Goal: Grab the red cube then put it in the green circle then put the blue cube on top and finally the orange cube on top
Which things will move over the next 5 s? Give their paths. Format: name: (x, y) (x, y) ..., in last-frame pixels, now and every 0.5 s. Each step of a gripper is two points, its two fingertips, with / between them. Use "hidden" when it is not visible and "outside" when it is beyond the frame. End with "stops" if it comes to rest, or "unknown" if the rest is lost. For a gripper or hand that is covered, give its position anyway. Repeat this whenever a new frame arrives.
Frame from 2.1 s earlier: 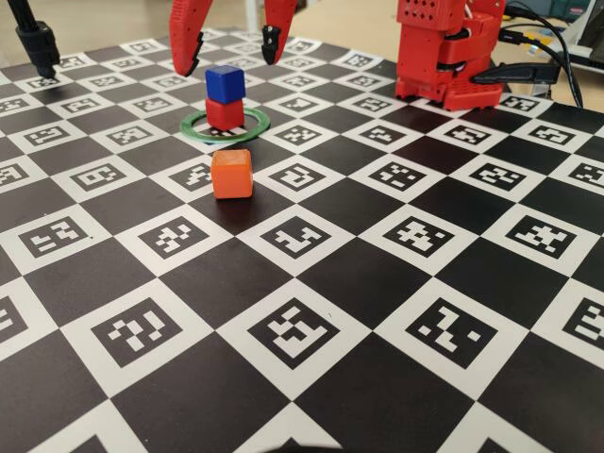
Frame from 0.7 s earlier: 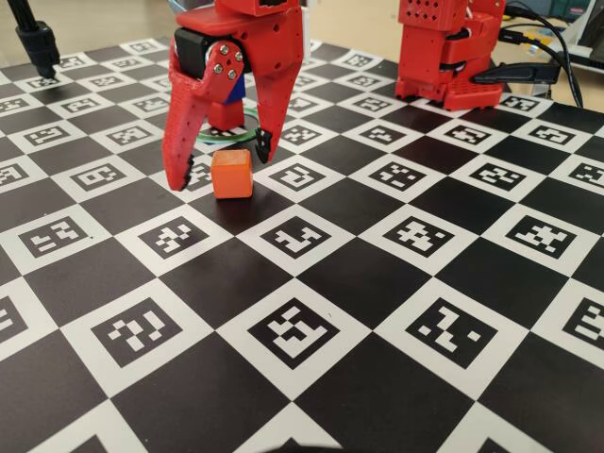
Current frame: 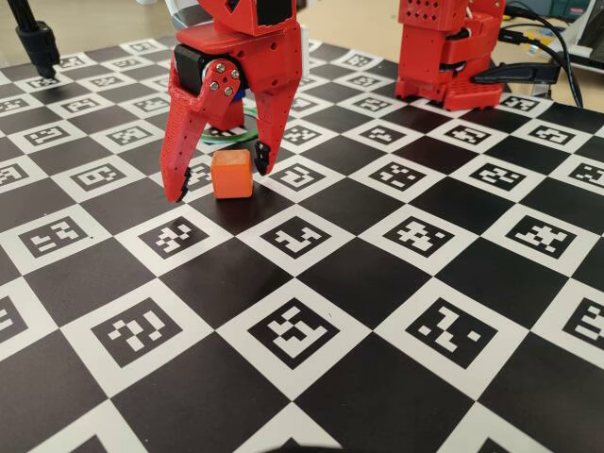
orange cube: (232, 174) (232, 174) (232, 174) (232, 174) (232, 174) (232, 174) (232, 174) (232, 175) (233, 176) (244, 119) (253, 43)
red robot gripper: (176, 201)/(264, 175) (172, 196)/(264, 176) (163, 192)/(261, 180) (159, 189)/(261, 183) (162, 187)/(268, 188) (160, 182)/(264, 187) (177, 186)/(262, 188) (194, 190)/(260, 188) (208, 193)/(259, 189) (216, 139)/(270, 133) (226, 64)/(277, 57)

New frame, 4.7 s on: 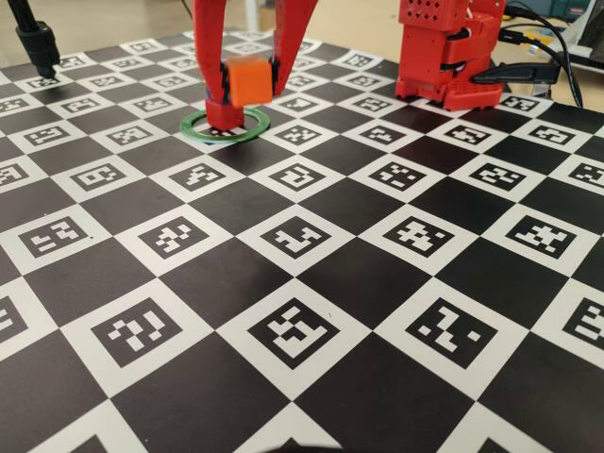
orange cube: (250, 81) (256, 17) (233, 5) (230, 3) (231, 16) (224, 42) (223, 50) stops
red robot gripper: (221, 102)/(276, 96) (229, 39)/(277, 30) (209, 24)/(252, 16) (207, 19)/(247, 10) (210, 35)/(247, 25) (205, 60)/(240, 52) (204, 67)/(240, 58) (204, 70)/(243, 61) (187, 73)/(247, 61) (181, 61)/(256, 49) outside

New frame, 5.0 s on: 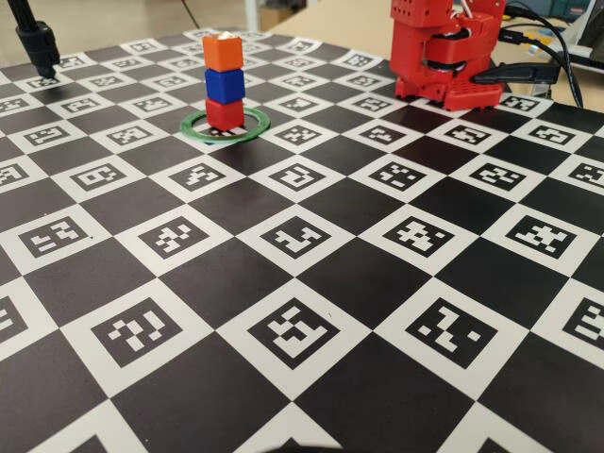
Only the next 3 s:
red robot gripper: outside outside outside (322, 62)/(318, 60) (347, 125)/(342, 124) (353, 121)/(348, 119) (356, 119)/(350, 117)

